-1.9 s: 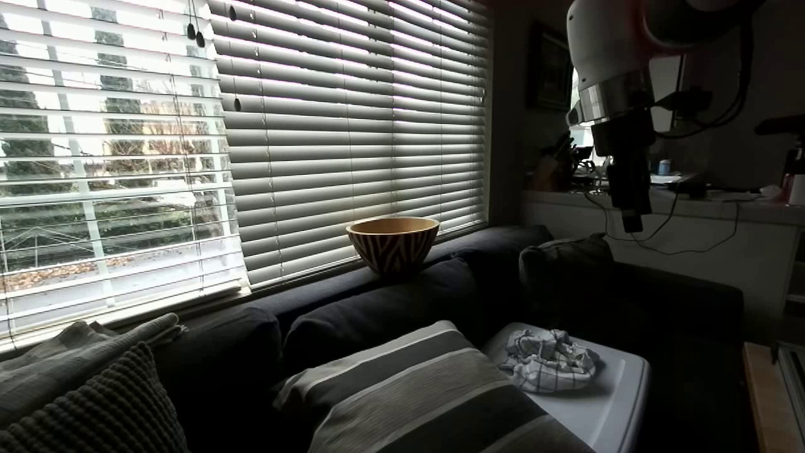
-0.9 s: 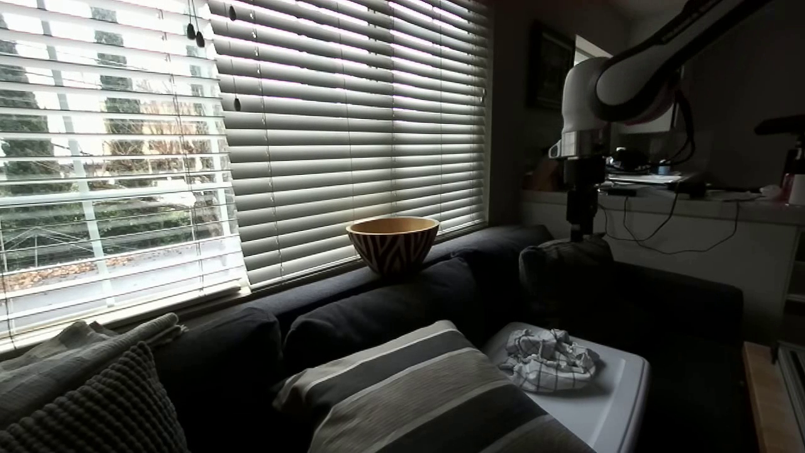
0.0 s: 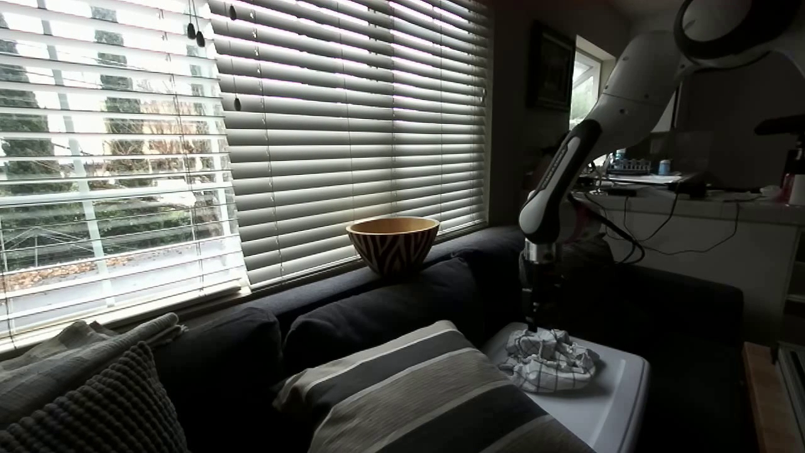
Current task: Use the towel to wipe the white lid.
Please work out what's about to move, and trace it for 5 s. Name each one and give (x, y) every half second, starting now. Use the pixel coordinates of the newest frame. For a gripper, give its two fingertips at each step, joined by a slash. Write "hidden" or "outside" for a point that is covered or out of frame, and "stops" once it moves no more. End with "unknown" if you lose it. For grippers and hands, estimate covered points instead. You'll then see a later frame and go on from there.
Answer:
white checked towel: (551, 361) (551, 361) (551, 361) (551, 361) (551, 361) (549, 360) (550, 361) (555, 363) (560, 365) (574, 364) (596, 366)
black robot gripper: (531, 332)/(538, 323) (528, 334)/(538, 325) (529, 340)/(547, 330) (525, 353)/(552, 343) (526, 365)/(552, 353) (523, 372)/(539, 362) (525, 371)/(535, 364) (533, 366)/(543, 360) (541, 361)/(551, 356) (555, 369)/(563, 364) (572, 372)/(581, 367)

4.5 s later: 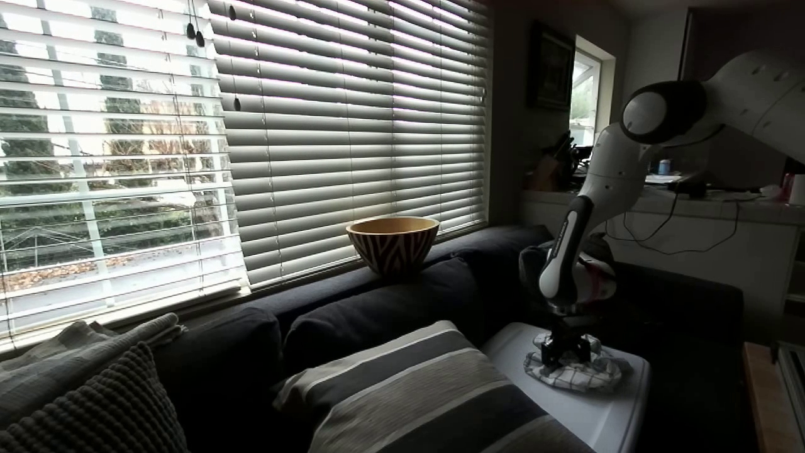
white checked towel: (572, 364) (595, 366) (610, 361) (595, 353) (566, 355) (569, 361) (597, 366) (621, 366) (640, 355) (659, 344) (644, 318)
black robot gripper: (553, 369)/(562, 364) (571, 372)/(580, 367) (586, 364)/(595, 360) (568, 351)/(577, 348) (542, 351)/(551, 348) (547, 363)/(556, 359) (572, 368)/(580, 364) (595, 360)/(604, 358) (620, 338)/(628, 336) (646, 314)/(653, 312) (635, 283)/(643, 284)

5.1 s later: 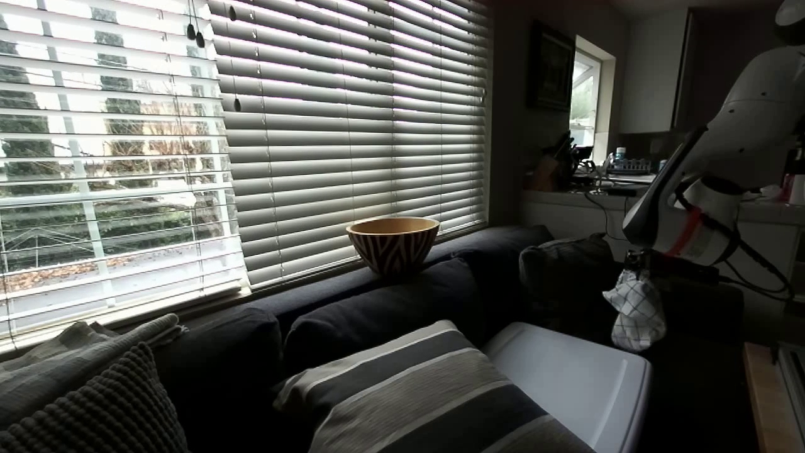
white checked towel: (635, 310) (633, 313) (599, 288) (582, 300) (562, 299) (549, 293) (540, 290) (539, 301) (540, 316) (539, 332) (509, 369)
black robot gripper: (628, 274)/(635, 276) (625, 275)/(633, 277) (592, 247)/(599, 252) (572, 256)/(578, 262) (554, 255)/(561, 260) (541, 250)/(547, 255) (531, 246)/(537, 252) (524, 258)/(531, 263) (519, 276)/(526, 279) (512, 295)/(519, 297) (472, 338)/(479, 338)

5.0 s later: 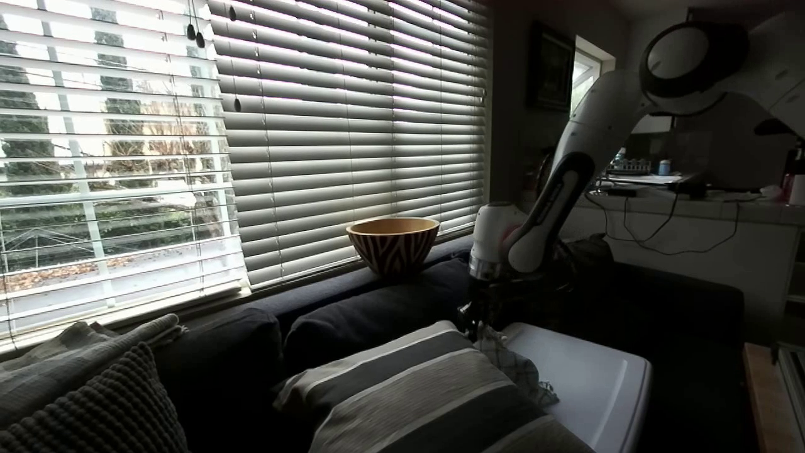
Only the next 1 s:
black robot gripper: (472, 338)/(479, 338) (463, 340)/(493, 346) (510, 319)/(541, 325)

